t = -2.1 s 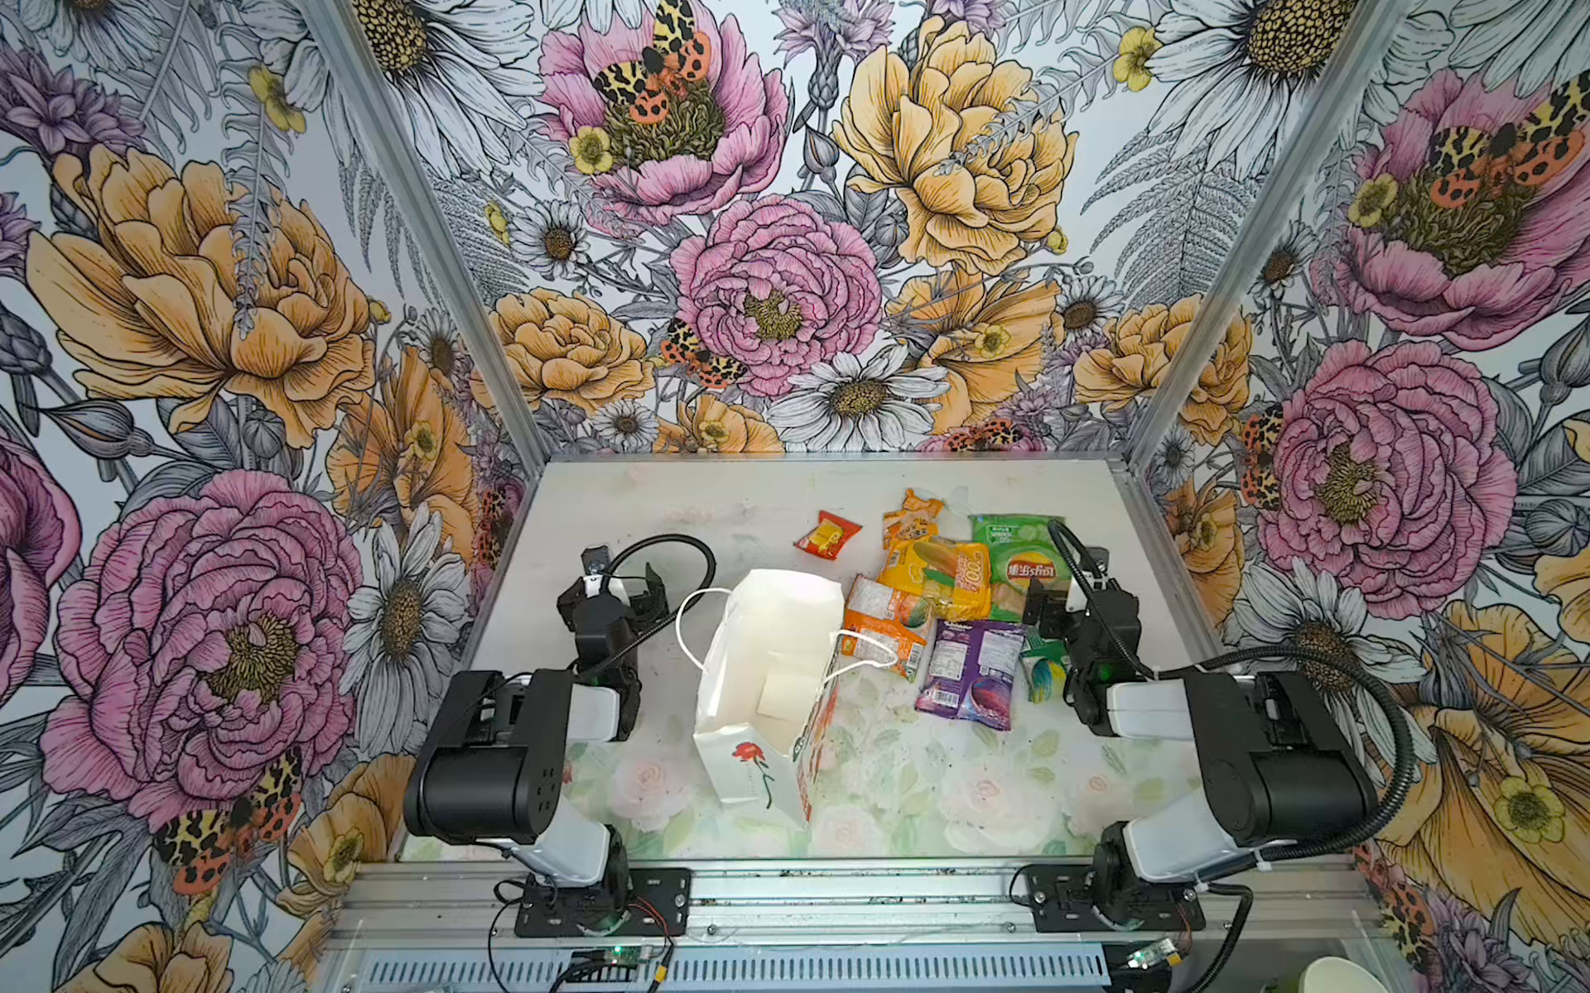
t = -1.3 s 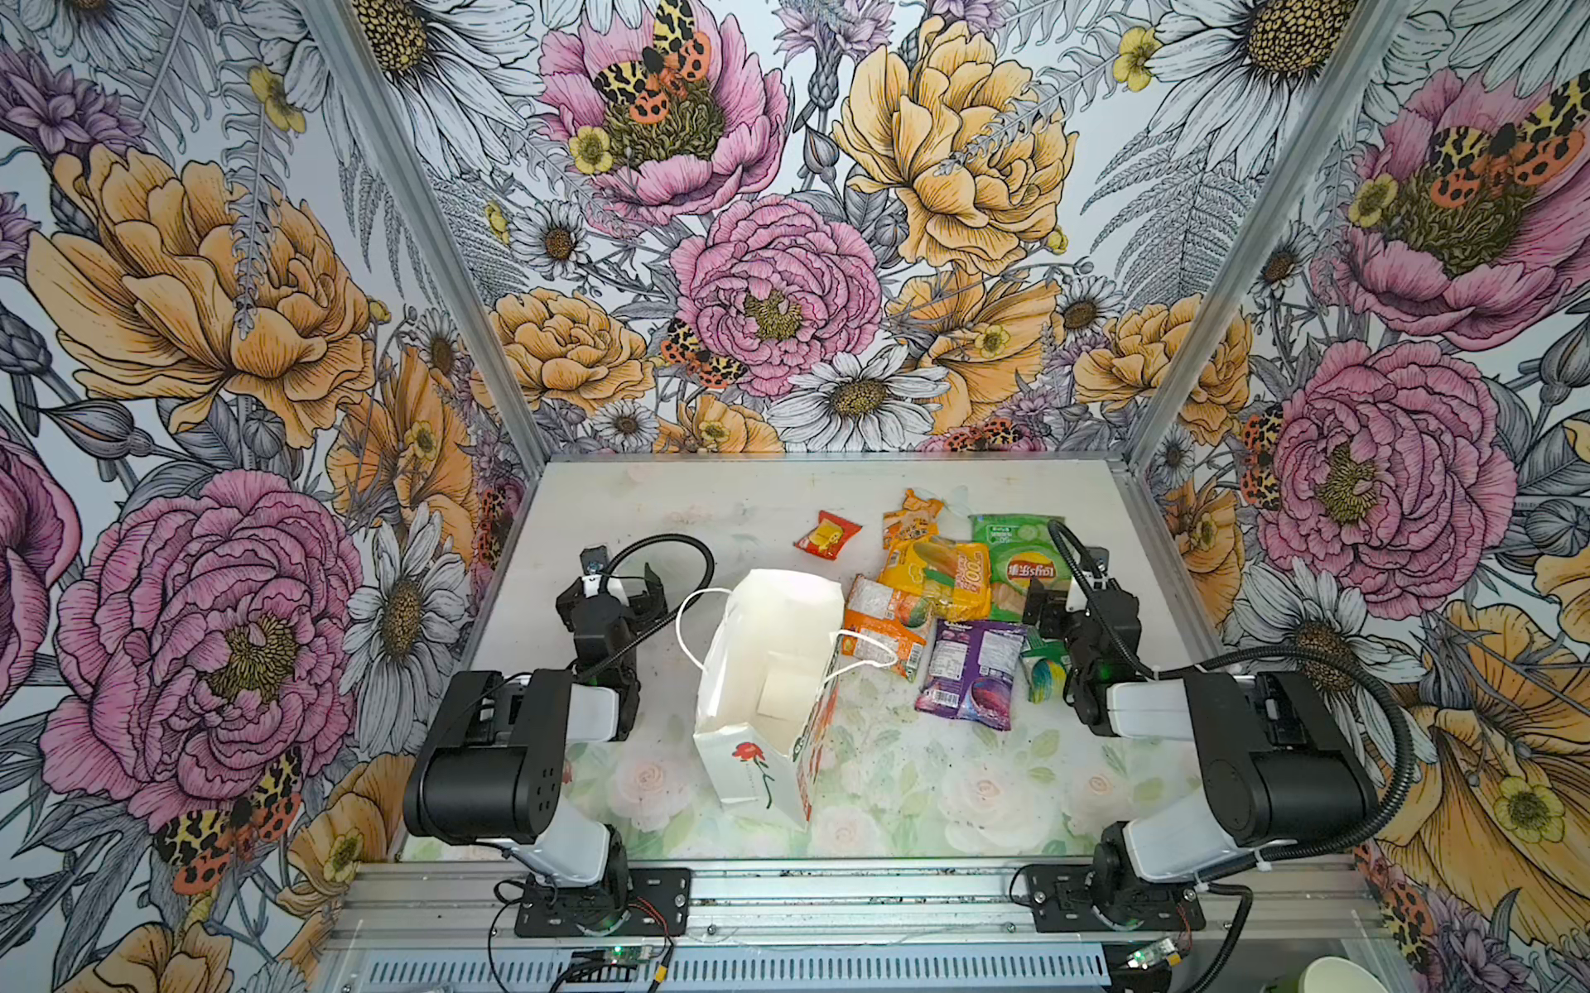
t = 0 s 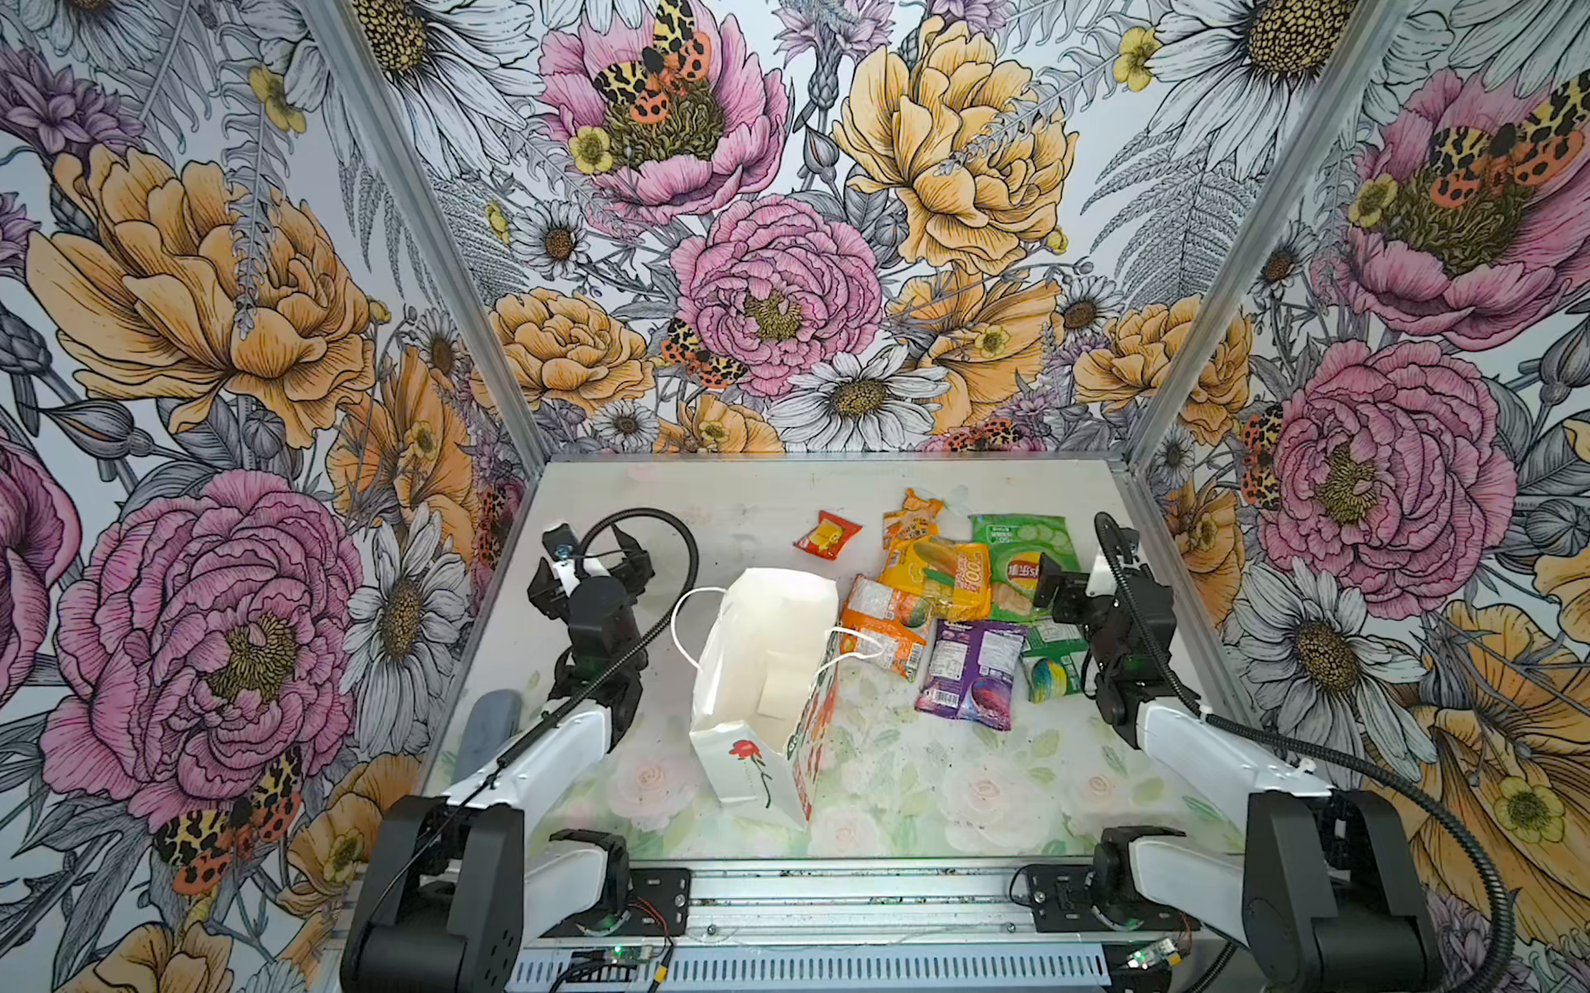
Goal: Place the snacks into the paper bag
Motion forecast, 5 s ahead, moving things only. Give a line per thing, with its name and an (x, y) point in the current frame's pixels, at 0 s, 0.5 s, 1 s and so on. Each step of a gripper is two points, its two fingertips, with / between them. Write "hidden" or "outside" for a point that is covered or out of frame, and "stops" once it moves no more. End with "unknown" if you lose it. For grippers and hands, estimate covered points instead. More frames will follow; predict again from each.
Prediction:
white paper bag with red flower: (768, 690) (768, 690) (768, 690) (768, 690) (768, 690) (768, 690) (768, 690) (749, 660) (701, 561) (708, 567) (712, 553)
robot's left gripper: (547, 559)/(611, 529) (534, 555)/(586, 507) (567, 559)/(636, 527) (663, 608)/(741, 610) (675, 677)/(740, 682) (693, 684)/(718, 685) (699, 673)/(712, 673) (689, 644)/(689, 644) (644, 565)/(644, 565) (655, 555)/(655, 555) (659, 539)/(659, 539)
robot's right gripper: (1043, 557)/(1109, 563) (1082, 510)/(1136, 538) (1060, 534)/(1107, 563) (1039, 534)/(1090, 557) (1043, 534)/(1096, 559) (1043, 537)/(1095, 561) (1041, 540)/(1094, 565) (1042, 542)/(1094, 567) (1018, 548)/(1070, 572) (996, 565)/(1049, 589) (1035, 586)/(1076, 620)

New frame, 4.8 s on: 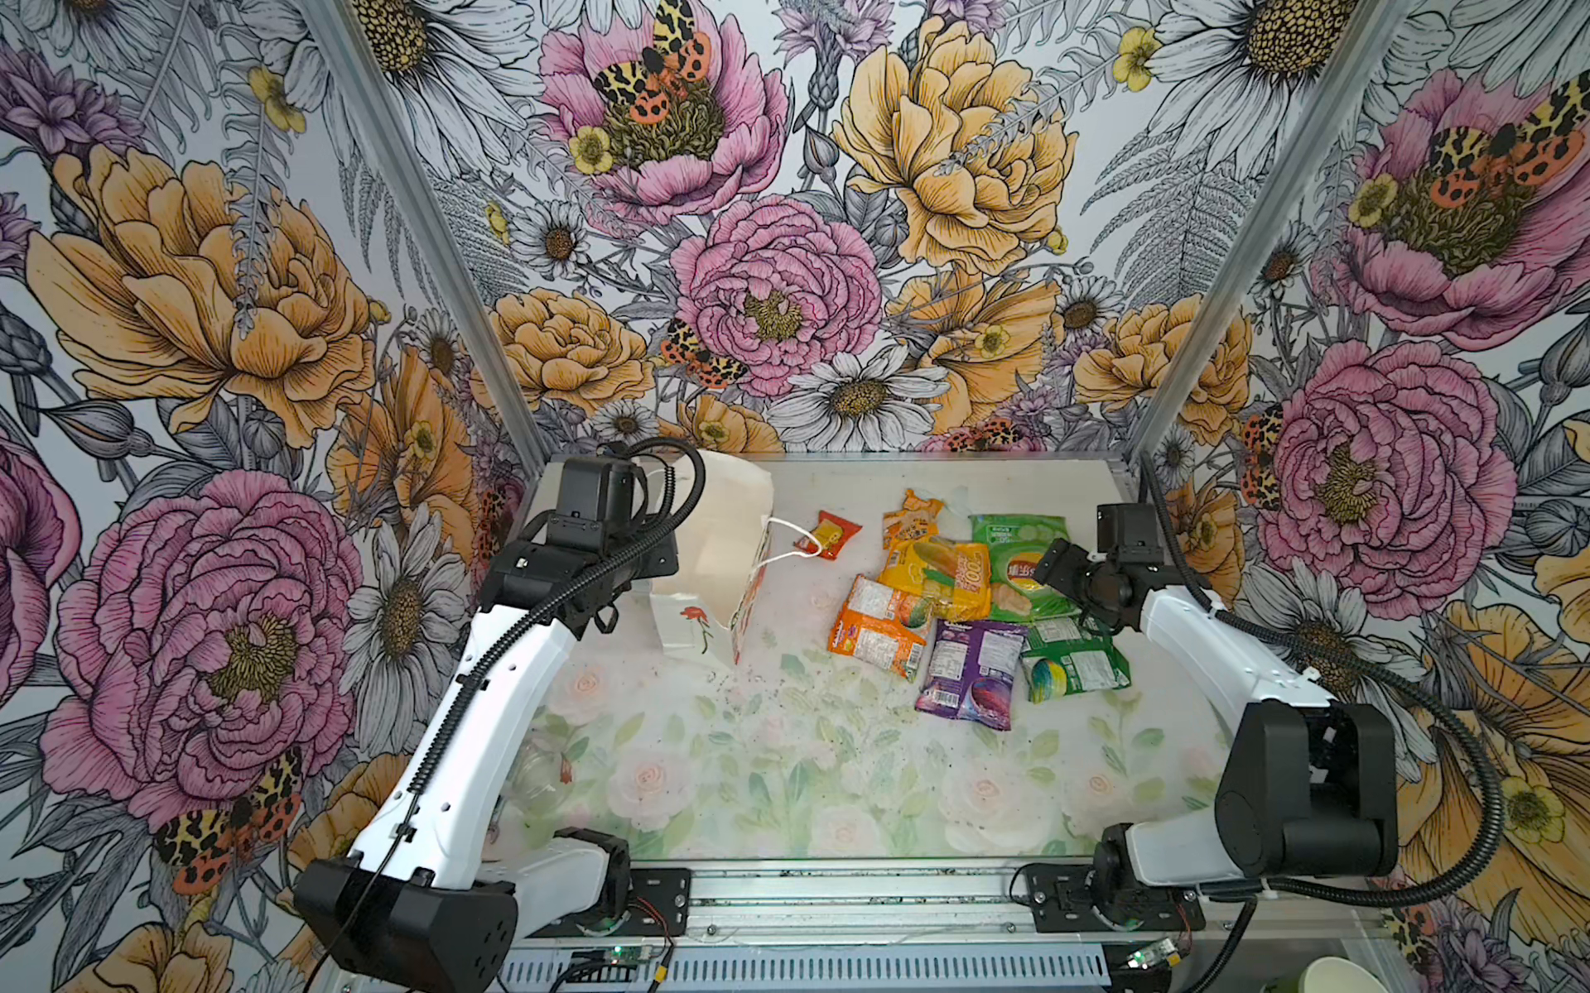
white paper bag with red flower: (711, 554) (715, 551) (715, 546) (711, 546) (696, 546) (708, 554) (744, 562) (771, 558) stops
green chips bag: (1026, 566) (1026, 566) (1024, 561) (1024, 559) (1024, 541) (982, 521) (938, 481) (861, 508) (822, 554) (815, 563) (800, 573)
robot's left gripper: (655, 538)/(655, 538) (659, 540)/(659, 540) (659, 538)/(659, 538) (655, 539)/(655, 539) (643, 536)/(643, 536) (665, 514)/(665, 514) (713, 527)/(713, 527) (738, 519)/(738, 519) stops
robot's right gripper: (1037, 566)/(1084, 595) (1035, 592)/(1054, 615) (1031, 588)/(1046, 609) (1039, 590)/(1040, 591) (1048, 534)/(1049, 535) (1015, 503)/(1016, 504) (971, 460)/(972, 460) (892, 473)/(893, 472) (843, 538)/(844, 537) (817, 556)/(818, 555) (817, 544)/(818, 543)

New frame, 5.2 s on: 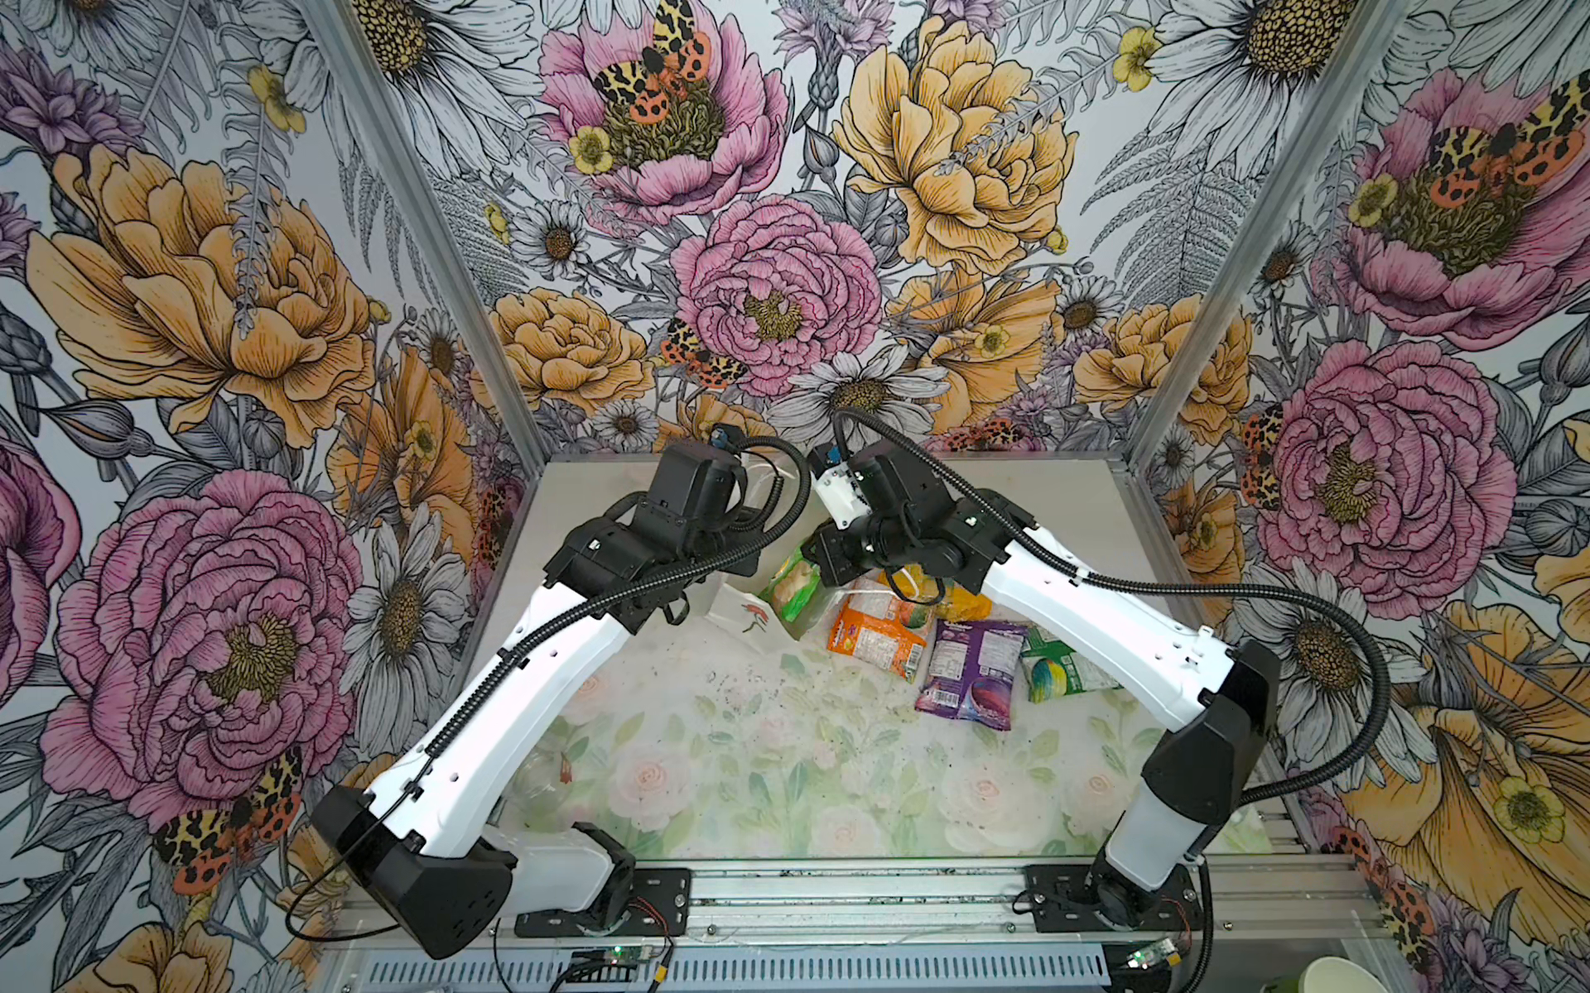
green chips bag: (792, 578) (788, 578) (779, 573) (771, 568) stops
robot's right gripper: (806, 549)/(807, 549) (808, 548)/(810, 547) (783, 567)/(784, 567) (779, 571)/(791, 569) (788, 539)/(815, 534) (943, 503)/(979, 509) (1000, 556)/(1025, 578) (987, 565)/(1006, 588) (967, 576)/(981, 594) (967, 578)/(971, 584) (968, 577)/(972, 582)

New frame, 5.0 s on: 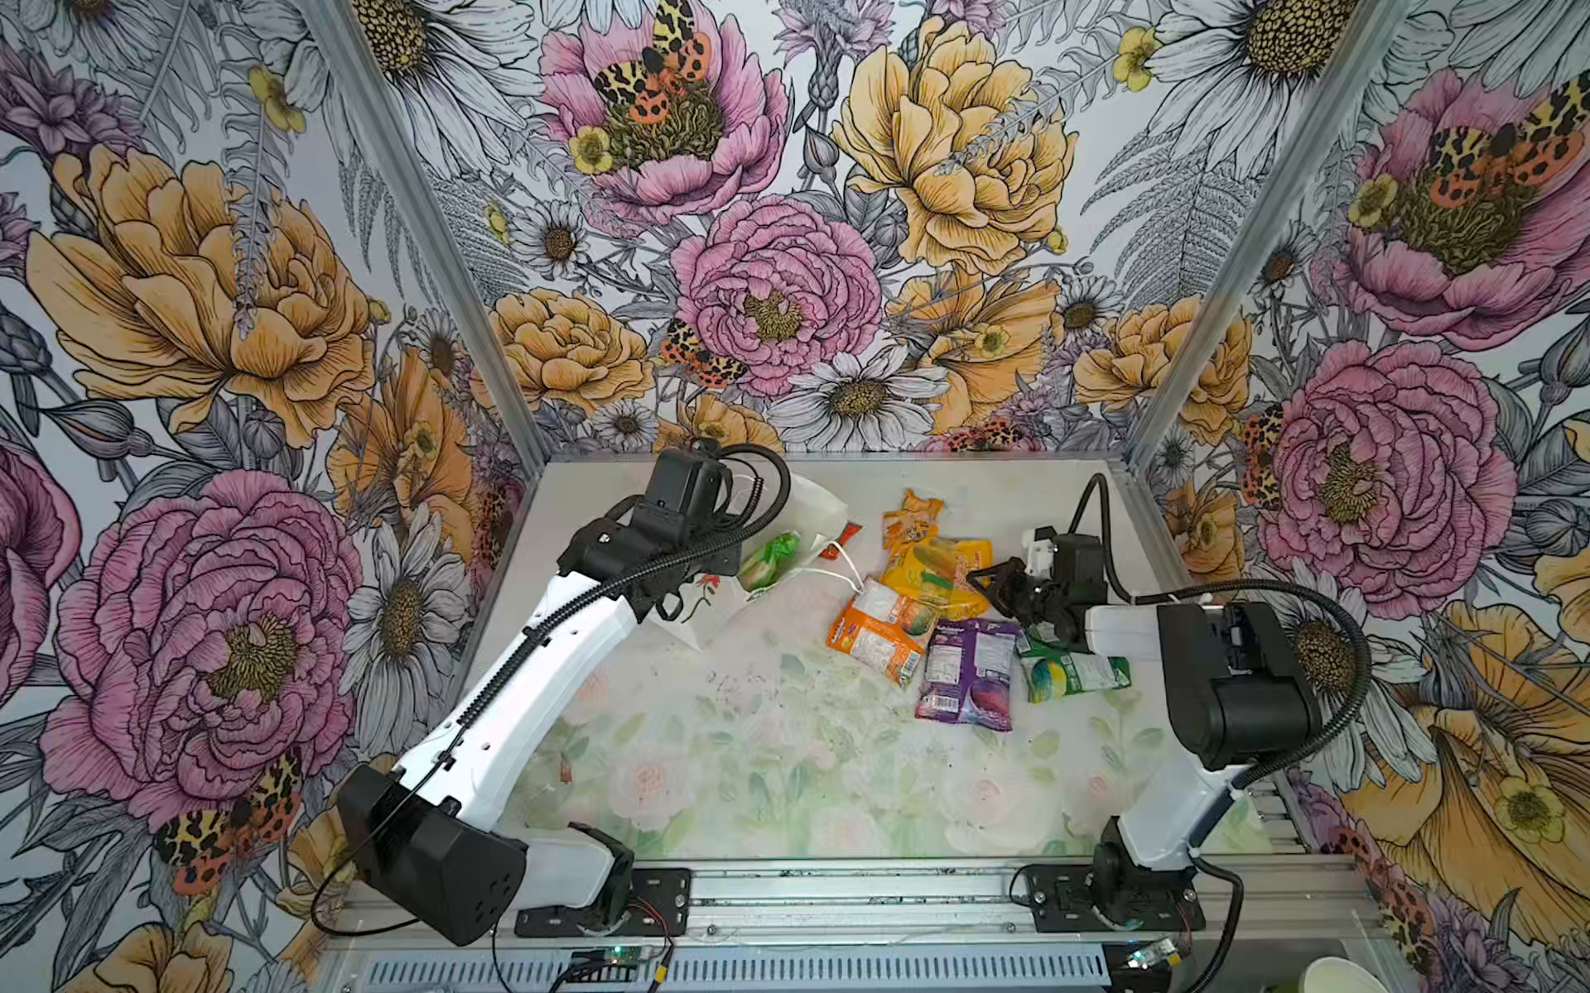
green chips bag: (763, 561) (763, 561) (763, 561) (763, 561) (763, 561) (763, 563) (763, 568) (765, 582) (766, 586) stops
yellow snack bag: (937, 576) (942, 572) (948, 552) (934, 509) (890, 489) (840, 498) (798, 523) (783, 523) (767, 537) (758, 546) (751, 546)
robot's right gripper: (968, 577)/(972, 582) (969, 555)/(973, 560) (970, 531)/(975, 535) (958, 483)/(962, 486) (914, 462)/(918, 464) (850, 480)/(853, 481) (823, 487)/(826, 489) (804, 487)/(807, 490) (775, 513)/(778, 516) (759, 528)/(762, 531) (744, 553)/(747, 555)

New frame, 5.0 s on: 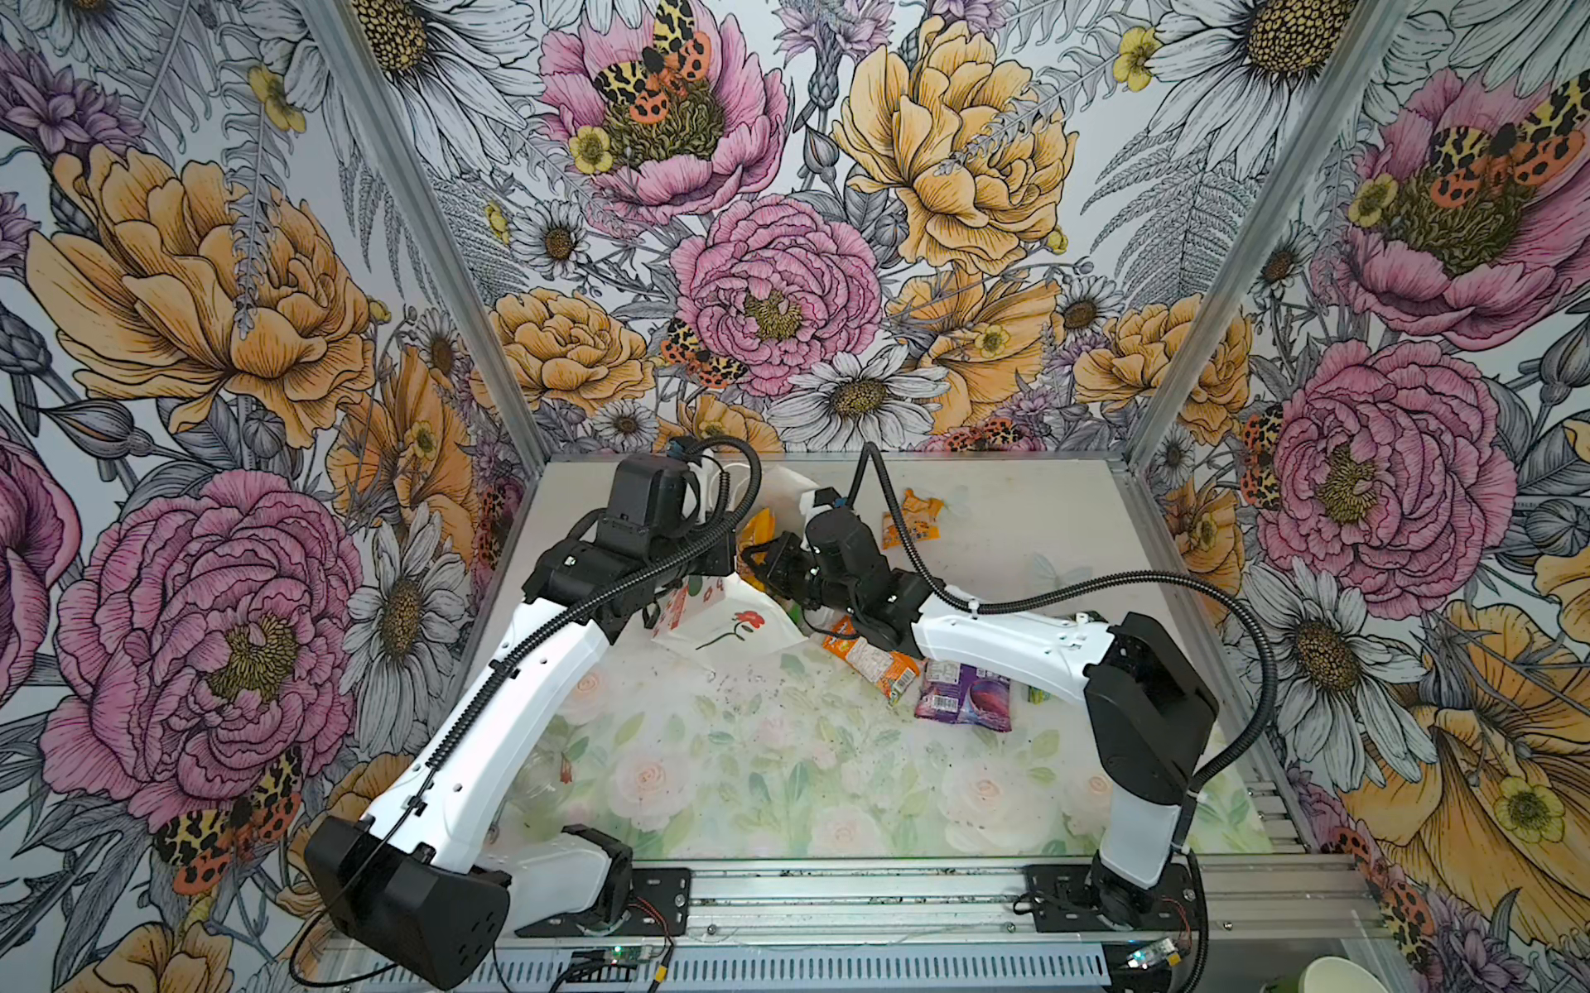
white paper bag with red flower: (738, 568) (735, 571) (731, 568) (726, 566) (716, 563) (706, 558) stops
green chips bag: (768, 596) hidden hidden (749, 582) (732, 548) (716, 543) (703, 539) stops
yellow snack bag: (750, 546) (738, 549) (734, 551) (724, 553) (698, 548) (684, 543) stops
robot's left gripper: (727, 529)/(727, 529) (728, 531)/(728, 531) (731, 534)/(731, 534) (714, 525)/(714, 525) (685, 520)/(685, 520) (665, 530)/(666, 530) (656, 534)/(656, 534) stops
robot's right gripper: (743, 553)/(747, 556) (720, 556)/(724, 559) (716, 561)/(722, 564) (719, 531)/(740, 544) (765, 475)/(788, 485) (931, 491)/(955, 505) (966, 590)/(1000, 605) (956, 592)/(1000, 596) (940, 624)/(982, 620) (961, 655)/(996, 654) (973, 663)/(1000, 665)

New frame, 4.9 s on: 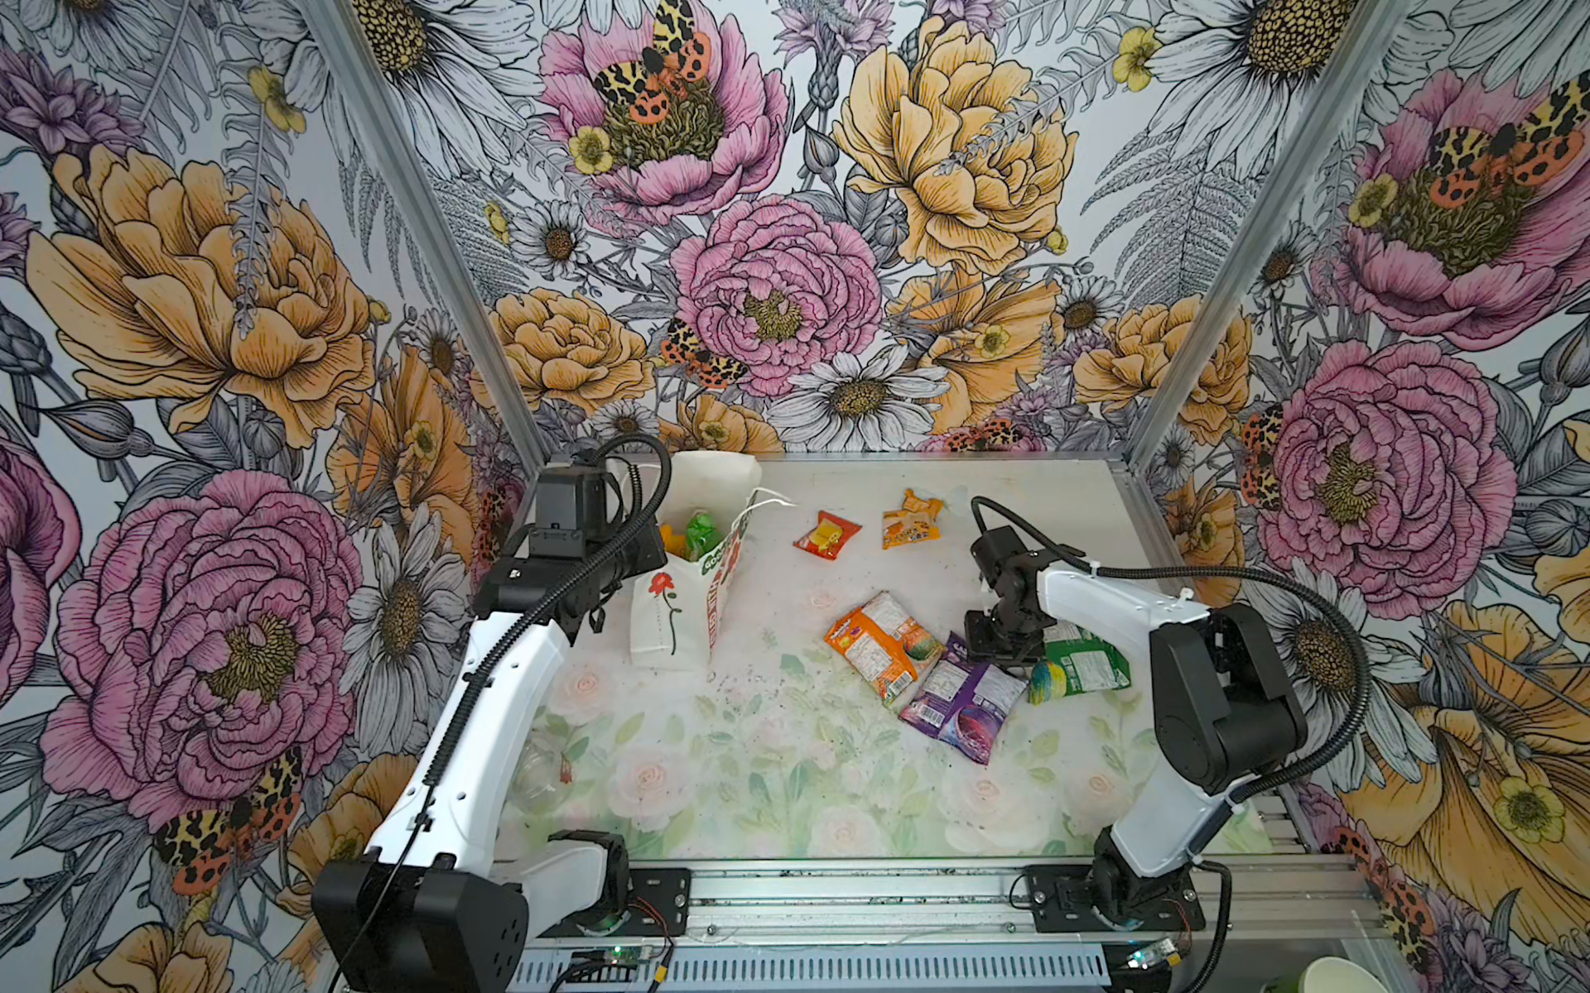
white paper bag with red flower: (696, 556) (696, 556) (696, 556) (702, 560) (704, 561) (705, 561) (705, 561) (696, 561) (671, 567) (660, 568) (658, 568)
green chips bag: (701, 539) (701, 539) (701, 539) (707, 543) (709, 544) (710, 544) (711, 544) (701, 544) (678, 548) (667, 551) (666, 551)
purple snack pouch: (964, 698) (964, 695) (966, 683) (964, 596) (913, 523) (850, 453) (768, 447) (704, 487) (651, 524) stops
robot's left gripper: (650, 534)/(650, 534) (650, 534)/(650, 534) (650, 534)/(650, 534) (658, 533)/(658, 533) (671, 533)/(671, 533) (671, 532)/(671, 532) (666, 532)/(666, 532) (649, 531)/(649, 531) (629, 544)/(629, 544) (608, 562)/(609, 562) (609, 565)/(609, 565)
robot's right gripper: (971, 662)/(1001, 664) (985, 663)/(989, 663) (990, 638)/(992, 639) (991, 580)/(992, 580) (965, 489)/(966, 489) (860, 387)/(861, 387) (768, 382)/(769, 382) (706, 444)/(707, 444) (643, 492)/(644, 492) (634, 500)/(635, 501) (641, 513)/(642, 513)

